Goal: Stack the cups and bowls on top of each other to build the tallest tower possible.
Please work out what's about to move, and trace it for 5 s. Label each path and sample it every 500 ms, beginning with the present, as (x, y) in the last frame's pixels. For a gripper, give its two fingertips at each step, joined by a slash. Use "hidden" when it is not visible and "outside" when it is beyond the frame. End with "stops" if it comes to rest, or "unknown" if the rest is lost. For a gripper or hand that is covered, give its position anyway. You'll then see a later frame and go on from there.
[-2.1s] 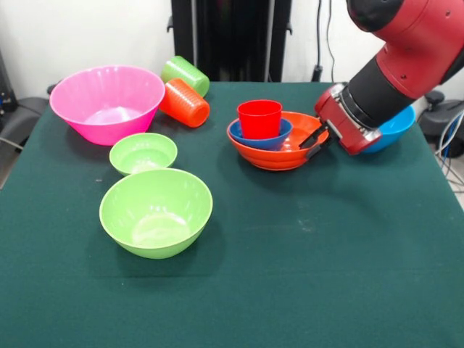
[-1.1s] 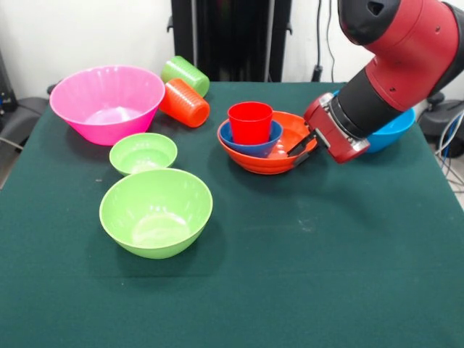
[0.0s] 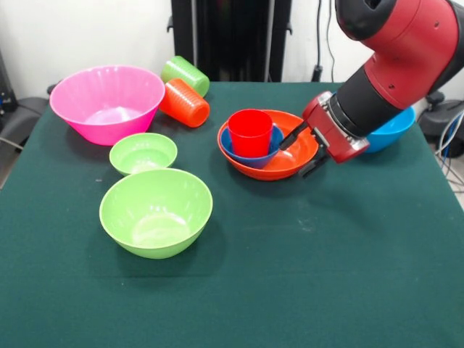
gripper: (297, 172)/(283, 152) (299, 168)/(284, 146) (317, 144)/(302, 122) (339, 100)/(322, 78) (334, 63)/(317, 42) (220, 58)/(202, 36) (130, 95)/(107, 71) (138, 155)/(113, 133) (191, 200)/(166, 181) (231, 231)/(205, 214) (248, 238)/(221, 222)

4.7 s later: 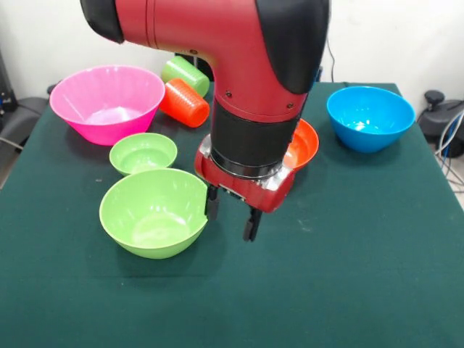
gripper: (241, 237)/(214, 221) (256, 238)/(228, 223) (275, 243)/(247, 228) (273, 242)/(245, 227) (233, 221)/(203, 203) (177, 206)/(148, 185) (174, 226)/(147, 207) (172, 238)/(147, 220) (173, 238)/(149, 221) (170, 251)/(145, 234) (169, 253)/(144, 237)

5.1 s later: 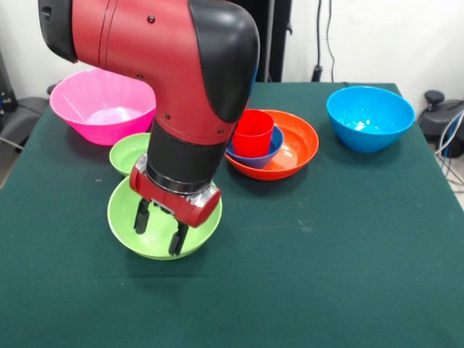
large green bowl: (165, 213) (164, 214) (163, 214) (163, 214) (162, 213) (160, 212) (160, 211) (156, 210) (150, 207) (146, 205) (162, 168)
gripper: (169, 251)/(144, 234) (170, 245)/(145, 229) (195, 247)/(169, 231) (214, 249)/(188, 233) (203, 243)/(178, 227) (195, 240)/(170, 224) (197, 244)/(174, 229) (199, 245)/(177, 230) (187, 237)/(186, 237) (182, 234)/(182, 234) (200, 196)/(200, 196)

